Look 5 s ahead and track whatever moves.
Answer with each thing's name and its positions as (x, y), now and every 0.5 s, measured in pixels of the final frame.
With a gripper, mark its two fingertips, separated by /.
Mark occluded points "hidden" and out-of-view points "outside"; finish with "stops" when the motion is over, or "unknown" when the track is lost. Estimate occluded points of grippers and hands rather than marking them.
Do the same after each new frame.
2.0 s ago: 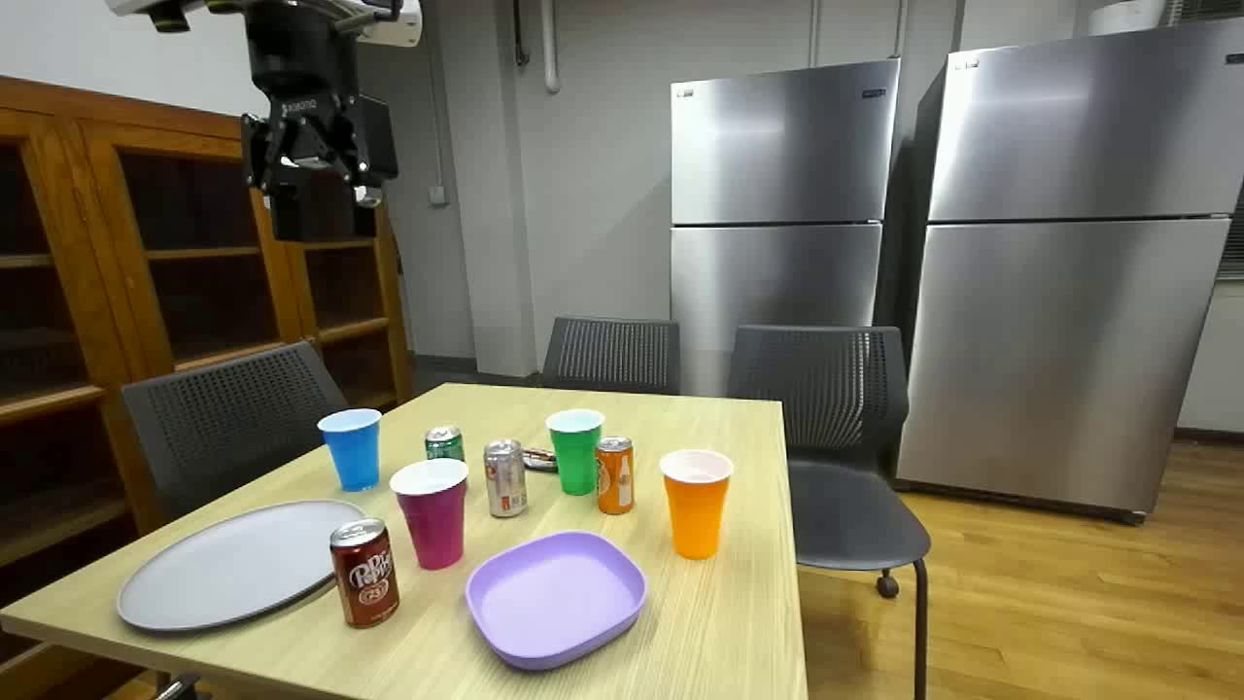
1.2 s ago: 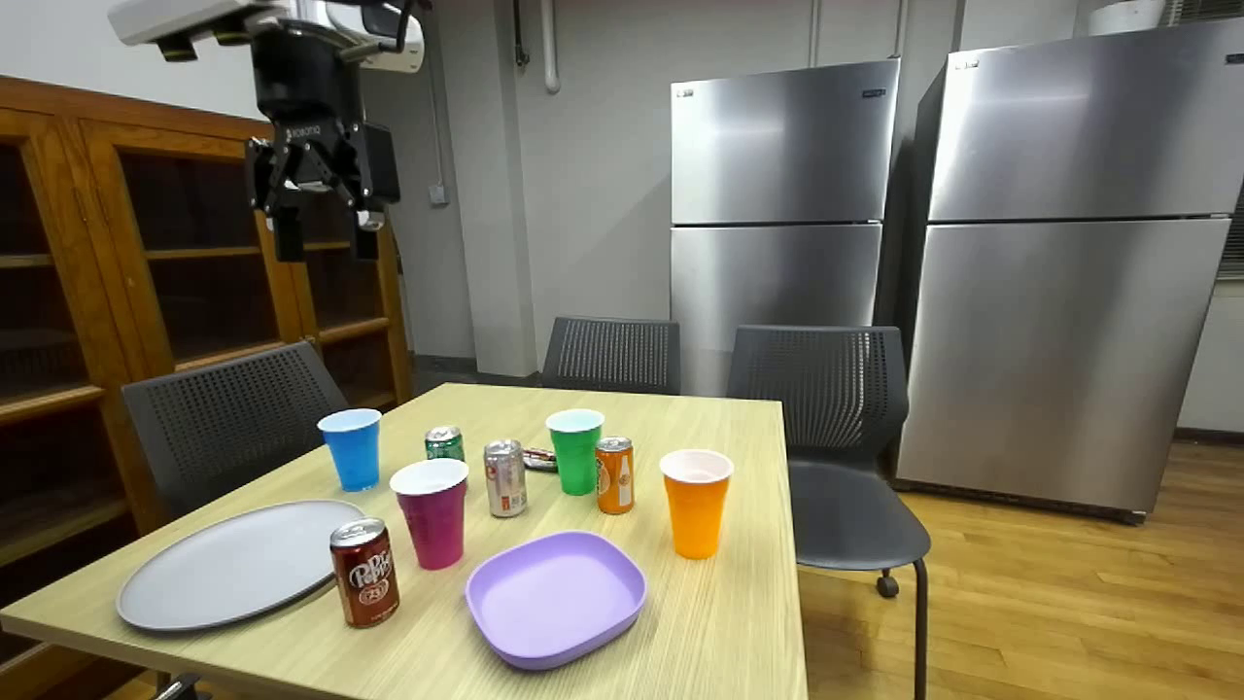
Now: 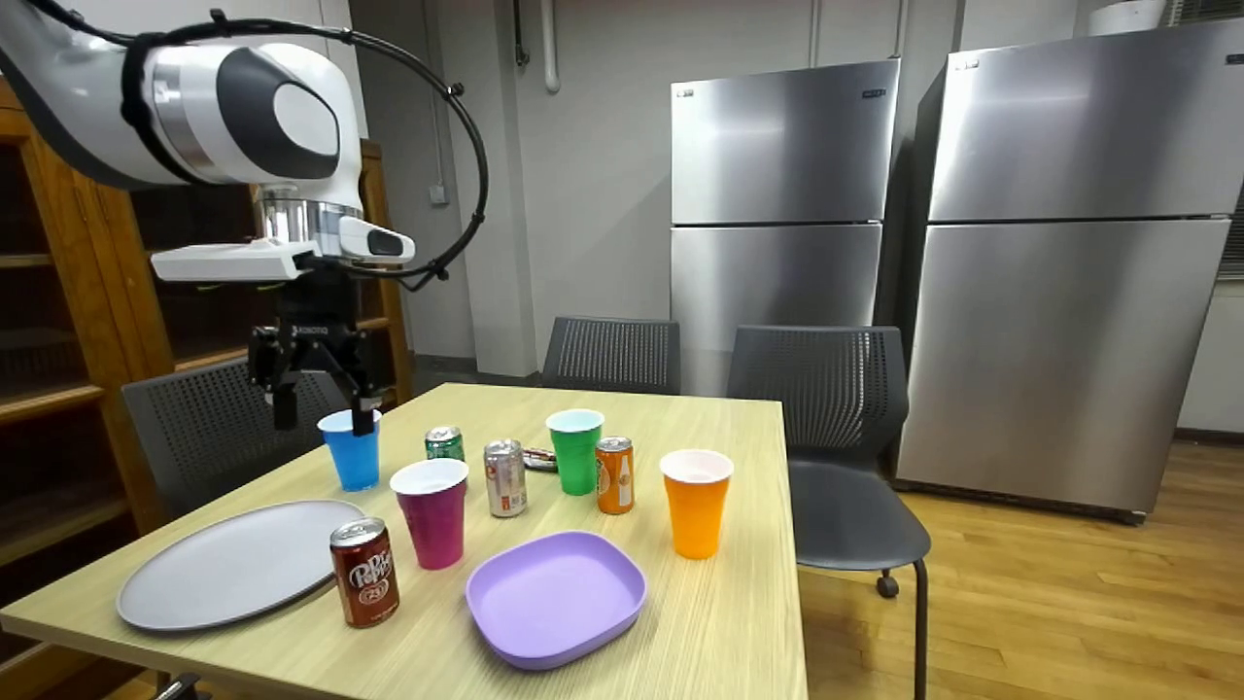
Dr Pepper can: (363, 572) (363, 572) (363, 572) (363, 572) (363, 572) (366, 572) (377, 562) (395, 545) (413, 528) (453, 531) (494, 550)
gripper: (365, 433)/(290, 429) (364, 475)/(287, 473) (369, 509)/(292, 507) (384, 527)/(308, 526) (390, 541)/(315, 540) (386, 552)/(330, 552) (383, 552)/(333, 553) (391, 530)/(341, 529) (423, 507)/(374, 503) (470, 514)/(422, 506) (511, 534)/(464, 525)

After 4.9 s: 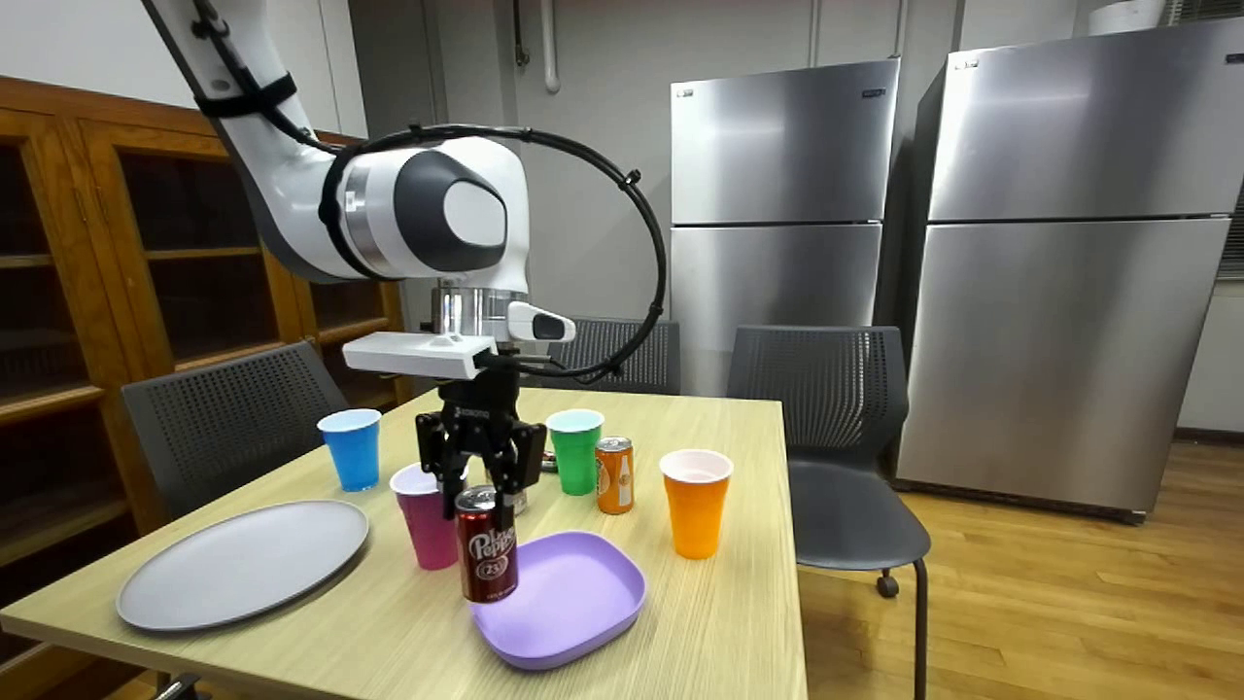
Dr Pepper can: (486, 542) (509, 568) (520, 585) stops
gripper: (503, 528)/(455, 519) (525, 555)/(479, 545) (535, 571)/(491, 559) (551, 566)/(485, 548) (564, 532)/(499, 517) (561, 464)/(498, 456) (520, 432)/(457, 428) (472, 422)/(408, 421) (438, 441)/(372, 440) (426, 466)/(359, 465) (425, 482)/(356, 481)

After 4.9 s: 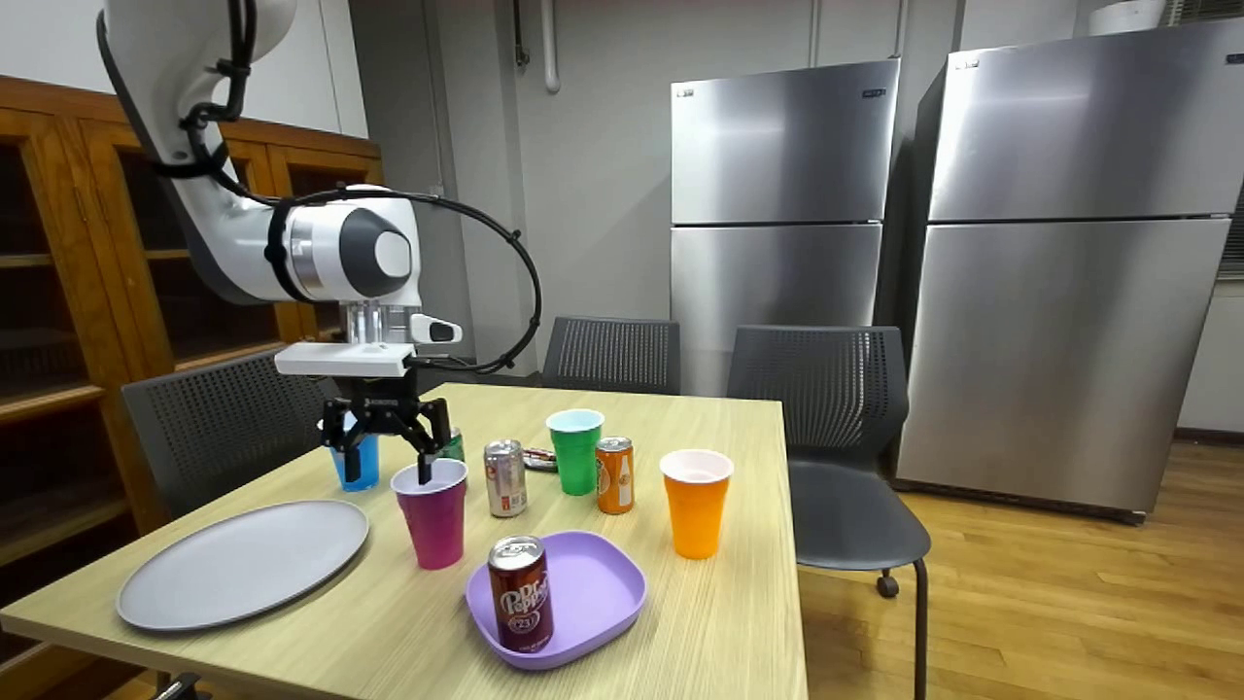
magenta plastic cup: (432, 511) (430, 511) (430, 511) (424, 506) (397, 487) (339, 466) (284, 466) (233, 467) (197, 465) (186, 472) (185, 488)
gripper: (425, 481)/(357, 480) (412, 492)/(372, 492) (397, 491)/(393, 491) (401, 482)/(397, 482) (371, 458)/(367, 458) (312, 434)/(307, 435) (249, 431)/(244, 432) (197, 433)/(192, 434) (153, 431)/(148, 432) (148, 443)/(143, 445) (149, 462)/(144, 463)

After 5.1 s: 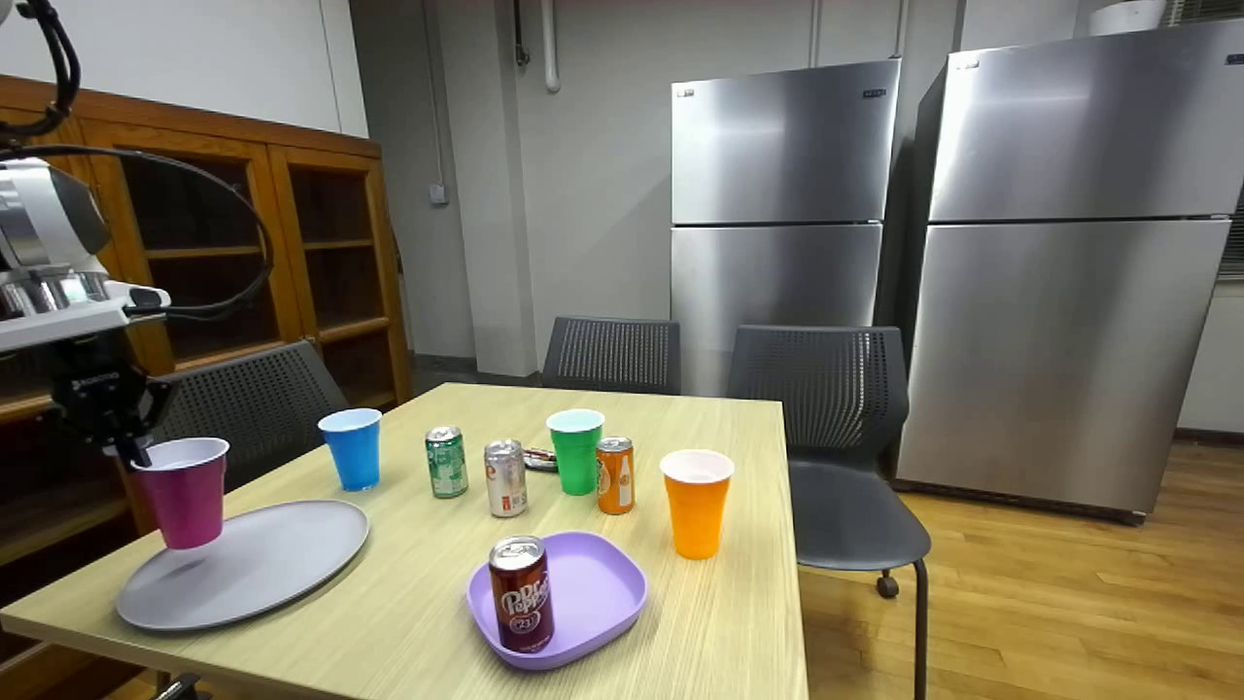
magenta plastic cup: (185, 490) (181, 501) (177, 509) (172, 517) stops
gripper: (148, 464)/(143, 465) (146, 476)/(141, 478) (145, 486)/(140, 488) (167, 482)/(118, 499) (185, 443)/(100, 467) (220, 401)/(141, 417) (225, 396)/(148, 411) (244, 397)/(169, 412) (320, 398)/(255, 410) (363, 415)/(307, 423) (370, 420)/(320, 423)

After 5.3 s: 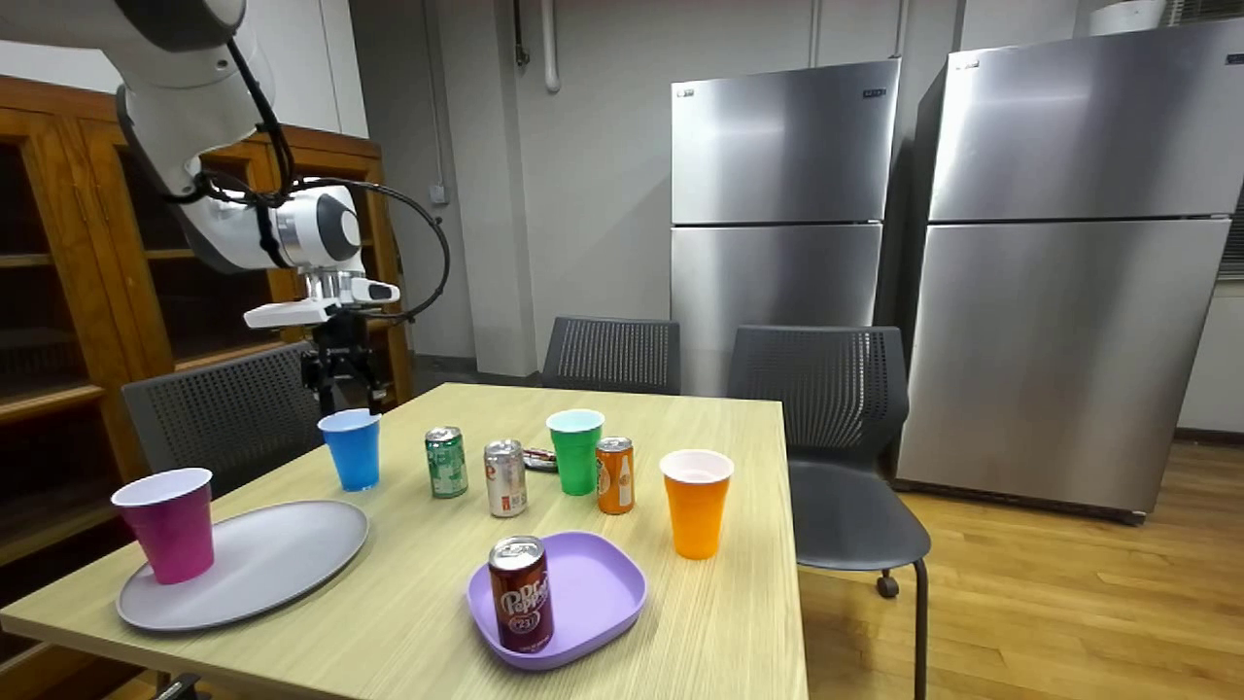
blue plastic cup: (352, 449) (352, 449) (351, 449) (349, 448) (346, 445) (333, 428) (317, 422) (297, 445) (277, 468) (271, 480) (267, 488)
gripper: (379, 413)/(333, 415) (387, 429)/(344, 430) (385, 441)/(352, 441) (373, 440)/(365, 440) (365, 433)/(364, 433) (362, 415)/(361, 415) (336, 406)/(335, 406) (309, 429)/(307, 429) (306, 453)/(304, 453) (303, 463)/(302, 464) (299, 471)/(297, 471)

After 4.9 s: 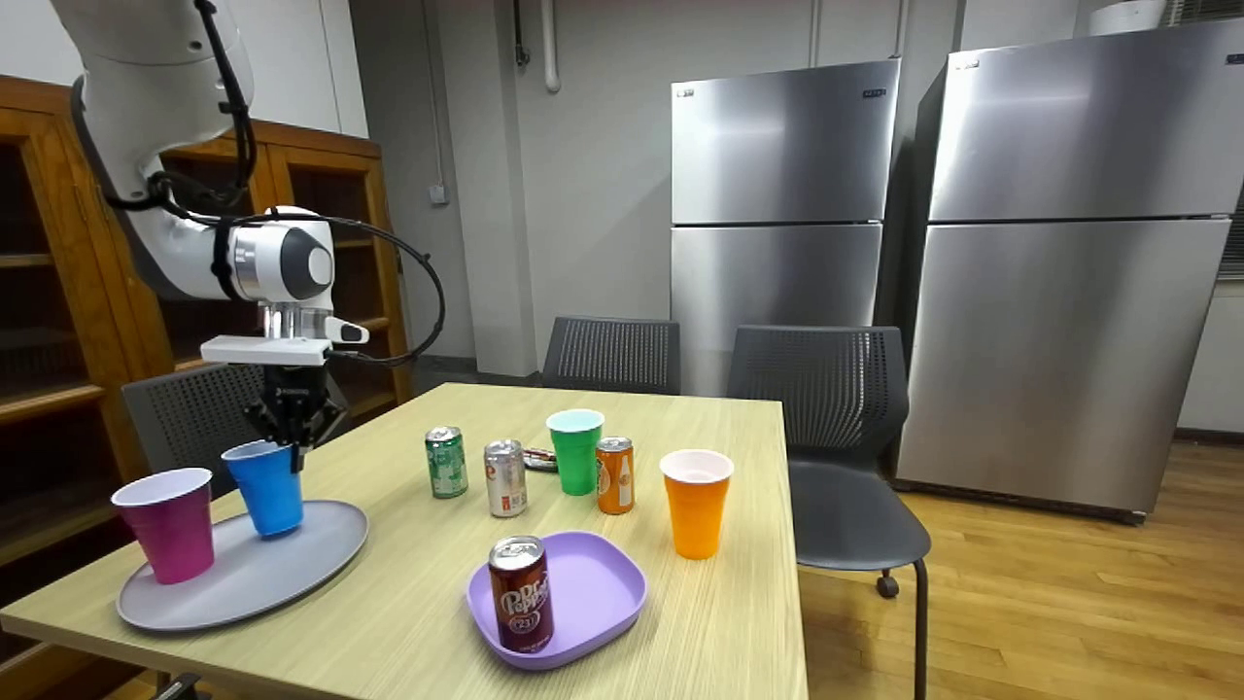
gripper: (299, 470)/(297, 470) (304, 475)/(290, 475) (330, 460)/(277, 461) (366, 426)/(302, 427) (415, 426)/(358, 426) (441, 431)/(392, 431) (452, 434)/(408, 433) stops

